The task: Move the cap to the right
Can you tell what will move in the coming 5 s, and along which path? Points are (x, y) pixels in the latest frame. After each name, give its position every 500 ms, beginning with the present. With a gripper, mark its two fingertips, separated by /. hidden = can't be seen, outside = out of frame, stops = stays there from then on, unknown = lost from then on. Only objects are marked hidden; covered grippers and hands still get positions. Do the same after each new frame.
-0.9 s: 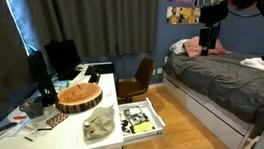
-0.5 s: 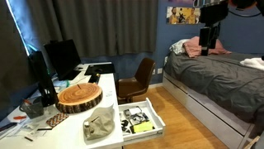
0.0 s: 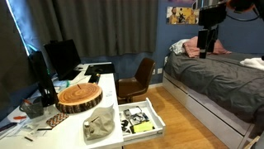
gripper: (209, 52)/(202, 58) (193, 78)/(181, 80) (171, 87)/(158, 84) (152, 96)/(139, 90) (138, 107)/(125, 102) (138, 106)/(125, 101) (137, 105)/(124, 100) (133, 104)/(122, 98) (125, 108)/(115, 102) (119, 110)/(111, 104) (113, 109)/(111, 107)

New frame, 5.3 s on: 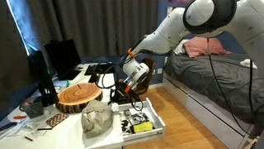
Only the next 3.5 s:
beige cap: (97, 117) (91, 94) (91, 76) (85, 84) (80, 89) (79, 92) stops
gripper: (110, 105)/(109, 105) (107, 87)/(106, 87) (109, 74)/(109, 73) (102, 82)/(102, 81) (96, 87)/(96, 87) (96, 89)/(92, 84) (99, 90)/(90, 83) (105, 88)/(94, 83)

